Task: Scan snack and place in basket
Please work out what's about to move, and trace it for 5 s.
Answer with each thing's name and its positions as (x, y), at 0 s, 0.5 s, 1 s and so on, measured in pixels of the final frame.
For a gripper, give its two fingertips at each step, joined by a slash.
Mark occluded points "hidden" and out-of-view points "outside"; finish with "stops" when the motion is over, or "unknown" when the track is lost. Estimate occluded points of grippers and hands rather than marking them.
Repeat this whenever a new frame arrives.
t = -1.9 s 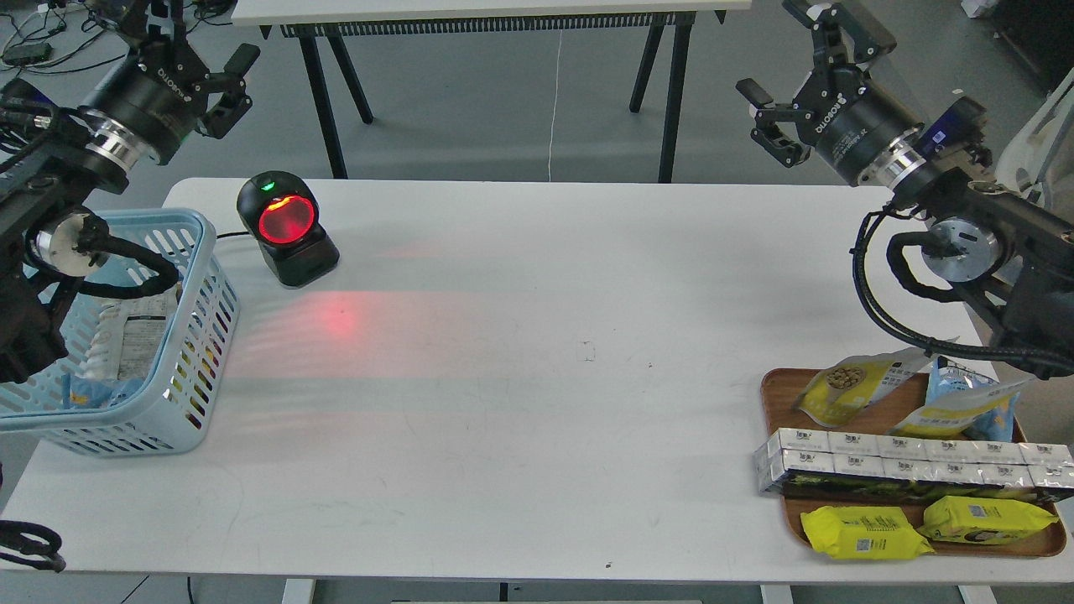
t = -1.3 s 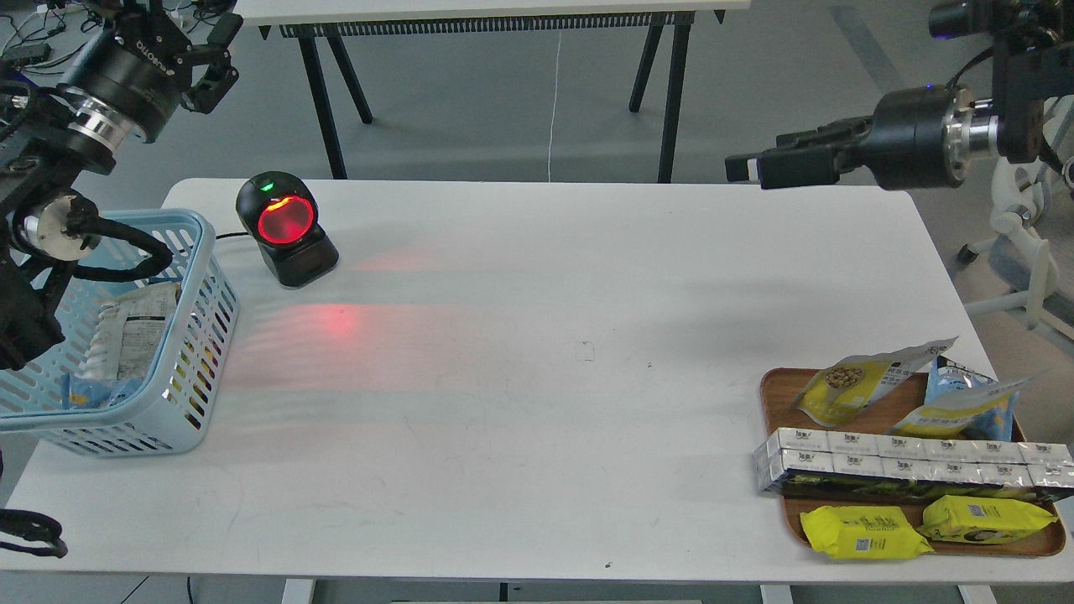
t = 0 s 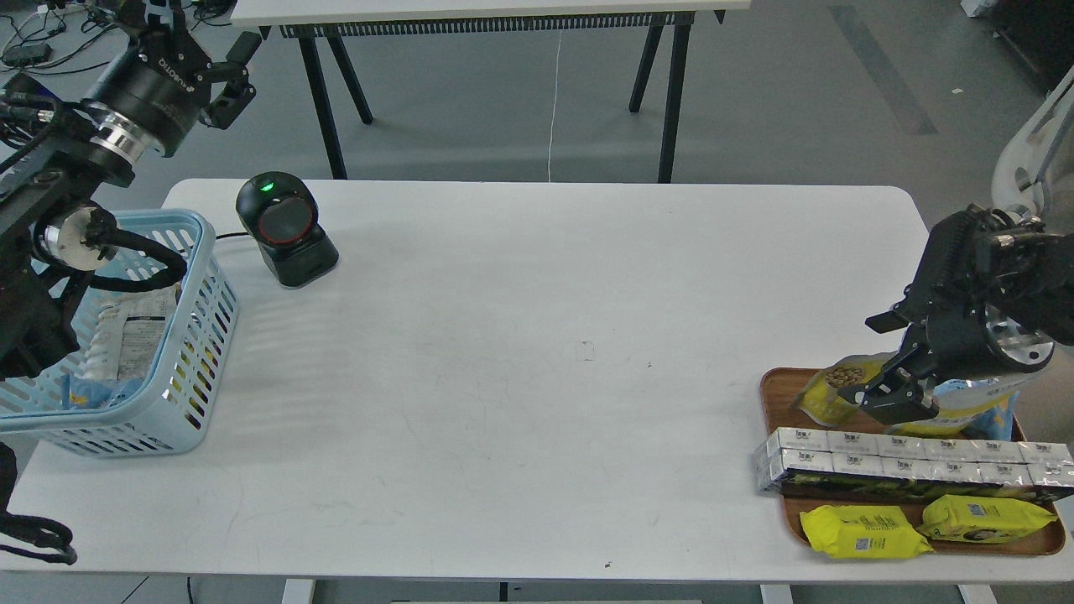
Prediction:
yellow and white snack pouch: (863, 383) (866, 381) (845, 344) (715, 282) (547, 319) (499, 368) (500, 381) stops
robot's left gripper: outside/(264, 47) outside/(265, 50) outside/(265, 51) outside/(266, 50) outside/(256, 37) outside/(244, 43) outside/(236, 32) outside outside outside (526, 325)/(493, 256)
robot's right gripper: (847, 386)/(872, 326) (865, 362)/(865, 362) (862, 351)/(862, 351) (739, 251)/(739, 251) (524, 299)/(524, 299) (494, 372)/(495, 318) (482, 283)/(505, 212) (604, 65)/(643, 90) outside/(762, 41) (869, 11)/(829, 85) (881, 27)/(833, 99)

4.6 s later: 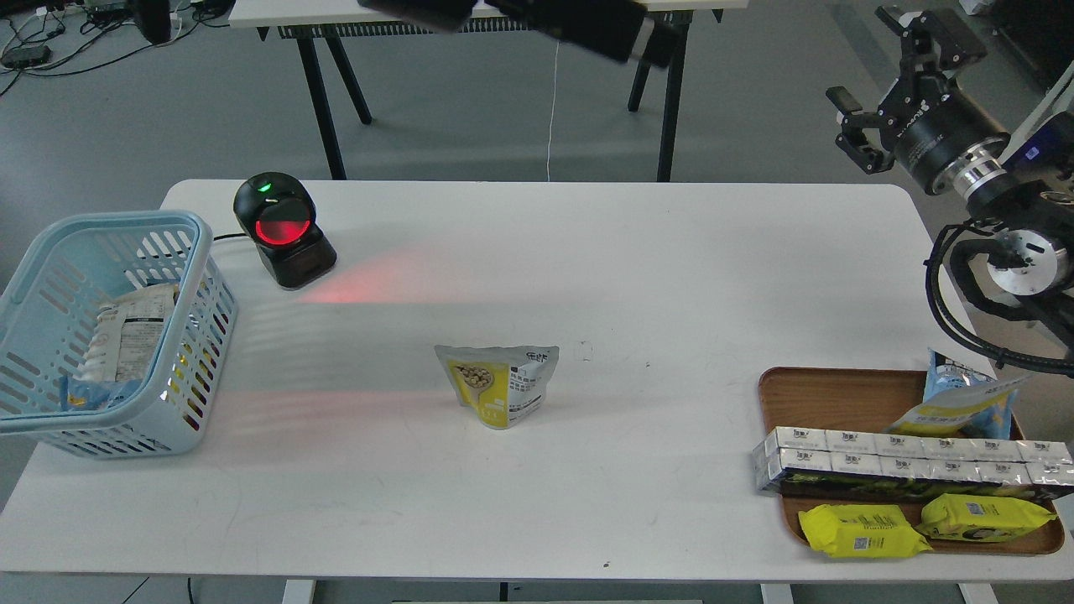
yellow and white snack pouch: (500, 381) (500, 381) (500, 381) (489, 356) (474, 321) (438, 276) (357, 211) (196, 86) (37, 156) (38, 240) (106, 277)
robot's left gripper: outside (525, 338)/(496, 267) (505, 380)/(480, 328) (491, 366)/(491, 366) (481, 342)/(481, 342) (435, 244)/(435, 244) (362, 187)/(362, 187) (191, 53)/(191, 53) outside outside (92, 266)/(92, 266)
robot's right gripper: (881, 18)/(835, 91) (880, 27)/(833, 99) (869, 50)/(823, 120) (908, 58)/(857, 128) (920, 57)/(866, 127) (918, 51)/(862, 121) (920, 46)/(863, 117) (911, 46)/(855, 116) (895, 49)/(840, 118) stops

